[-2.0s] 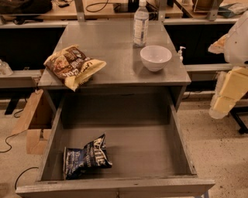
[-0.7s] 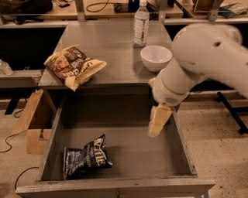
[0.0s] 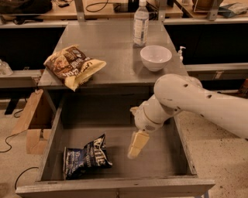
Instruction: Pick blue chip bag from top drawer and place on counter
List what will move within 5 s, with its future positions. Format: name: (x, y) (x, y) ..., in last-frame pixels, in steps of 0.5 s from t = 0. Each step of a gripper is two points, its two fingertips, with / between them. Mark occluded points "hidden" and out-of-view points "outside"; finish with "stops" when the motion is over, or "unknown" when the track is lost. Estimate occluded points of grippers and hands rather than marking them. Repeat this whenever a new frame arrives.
blue chip bag: (86, 159) (86, 159) (86, 159) (82, 160) (71, 163) (73, 161) (82, 152) (109, 120) (117, 91) (120, 89) (127, 79)
robot gripper: (132, 157)/(131, 110) (127, 158)/(127, 112) (114, 164)/(114, 121) (100, 167)/(100, 135) (90, 165)/(90, 152) (89, 156)/(89, 149) (97, 138)/(96, 133) (110, 106)/(109, 102) (123, 71)/(121, 68) (124, 66)/(122, 63) (131, 54)/(129, 51)

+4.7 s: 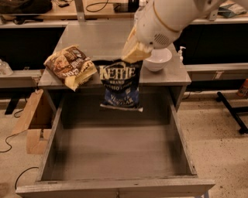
blue chip bag: (120, 84) (130, 76) (125, 65) (115, 57) (115, 53) (116, 34) (112, 28) (105, 28) (104, 28) (102, 29) (105, 38)
robot gripper: (125, 61)/(123, 57) (134, 51)/(132, 47) (125, 40)/(124, 36) (113, 31)/(112, 28) (113, 27)/(112, 24) (115, 13)/(114, 11) (112, 8)/(111, 6) (104, 7)/(104, 5) (102, 8)/(101, 6) (101, 9)/(101, 11) (101, 14)/(102, 21)

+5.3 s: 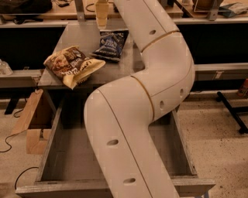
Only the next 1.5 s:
robot gripper: (102, 17)/(102, 28) (109, 15)/(108, 28) (129, 6)/(125, 20) outside

